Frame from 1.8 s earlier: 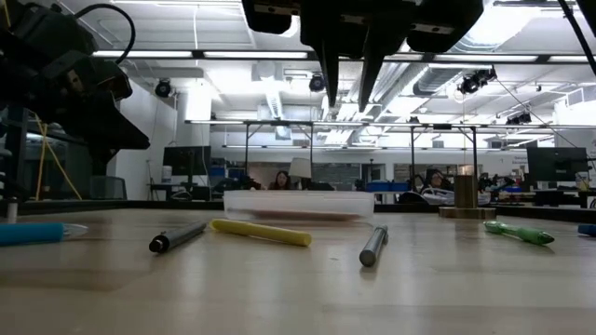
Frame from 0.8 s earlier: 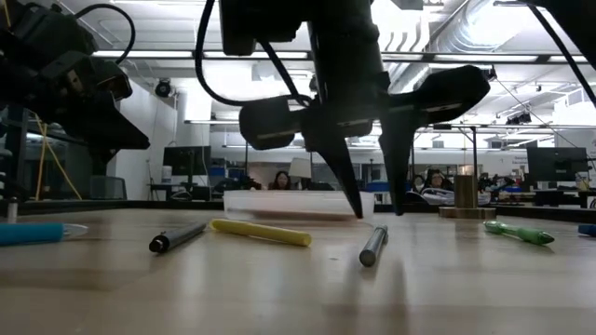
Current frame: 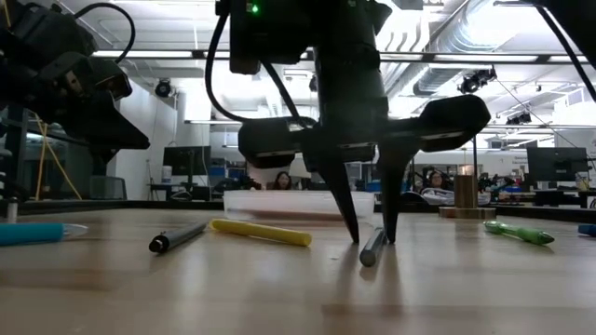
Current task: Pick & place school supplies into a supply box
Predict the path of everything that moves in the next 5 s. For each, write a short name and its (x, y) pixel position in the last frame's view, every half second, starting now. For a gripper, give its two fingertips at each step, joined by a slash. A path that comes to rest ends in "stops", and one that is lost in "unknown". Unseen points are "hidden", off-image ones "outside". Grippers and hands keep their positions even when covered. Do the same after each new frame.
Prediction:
silver pen: (373, 246) (385, 248) (390, 248) (358, 141) (325, 35) (303, 19) (298, 42) (299, 57) (307, 60) (317, 60) (328, 59)
robot's right gripper: (366, 275)/(391, 272) (373, 272)/(376, 272) (372, 241)/(373, 241) (341, 143)/(342, 143) (308, 45)/(308, 45) (284, 12)/(284, 12) (282, 39)/(282, 39) (285, 50)/(285, 50) (288, 58)/(288, 58) (306, 59)/(306, 59) (317, 50)/(317, 50)

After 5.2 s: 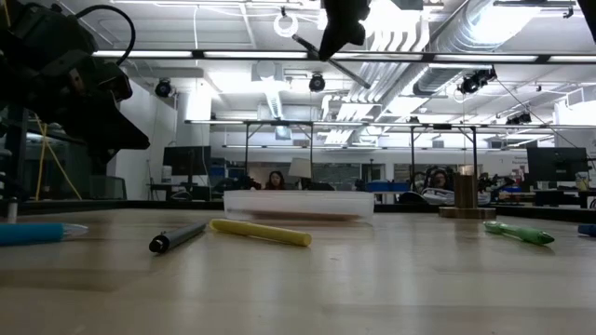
silver pen: (332, 61) (326, 102) (311, 130) (304, 164) (300, 182) (295, 187) (293, 190) (292, 191) (295, 209) stops
robot's right gripper: (320, 58)/(320, 58) (315, 100)/(315, 100) (299, 129)/(299, 129) (291, 164)/(291, 164) (289, 182)/(289, 182) (287, 189)/(287, 189) (285, 191)/(285, 191) (282, 190)/(282, 191) (284, 190)/(284, 190) (291, 140)/(290, 142) (316, 96)/(318, 99)

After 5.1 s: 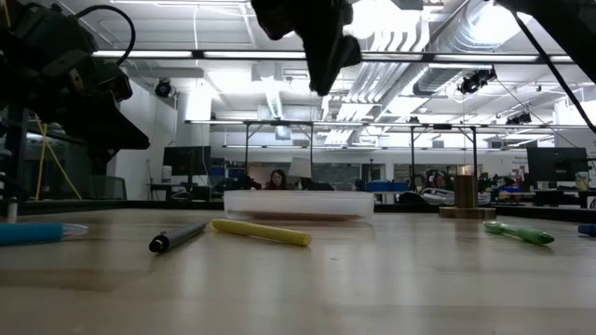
robot's right gripper: (321, 90)/(324, 94) (345, 55)/(351, 61) (381, 20)/(390, 26) (371, 26)/(380, 32) (499, 37)/(505, 40) (587, 57)/(594, 59) outside outside outside outside outside

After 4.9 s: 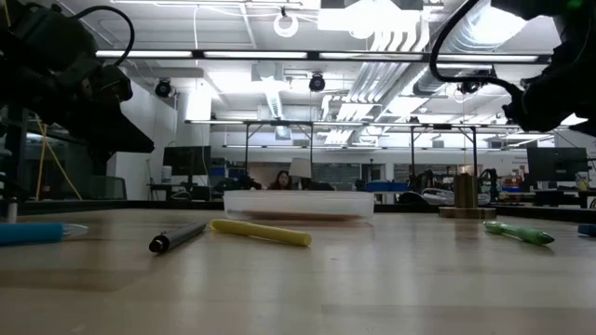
robot's right gripper: outside outside outside outside outside outside (517, 168)/(518, 168) (378, 14)/(378, 14) outside outside outside

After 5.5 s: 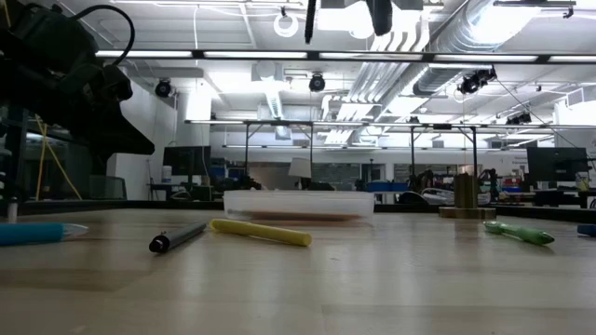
dark blue pen: (312, 2) (312, 43) (317, 65) (313, 73) (298, 91) (298, 116) (304, 149) (308, 176) (307, 182) (308, 199) (309, 211)
robot's right gripper: outside (307, 26)/(307, 26) (311, 49)/(311, 49) (306, 57)/(306, 57) (284, 85)/(284, 85) (282, 105)/(282, 105) (286, 138)/(286, 138) (294, 173)/(294, 173) (290, 177)/(291, 177) (289, 176)/(290, 177) (285, 172)/(286, 173)

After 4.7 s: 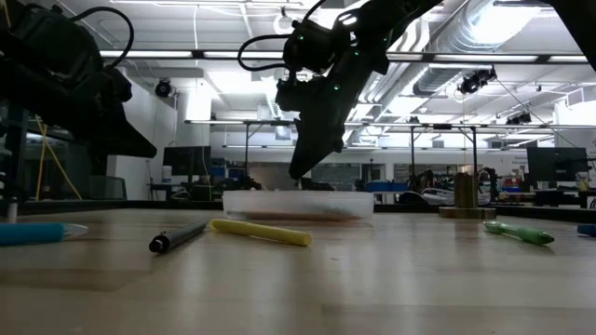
green pen: (519, 233) (519, 233) (519, 233) (519, 233) (519, 233) (519, 233) (519, 233) (519, 233) (519, 233) (529, 233) (543, 233)
robot's right gripper: (289, 176)/(291, 177) (281, 153)/(283, 155) (319, 70)/(318, 75) (421, 63)/(421, 68) (460, 80)/(463, 83) (504, 117)/(513, 118) (512, 152)/(525, 152) (501, 190)/(525, 188) (499, 223)/(526, 223) (508, 244)/(529, 243) (515, 245)/(517, 245)

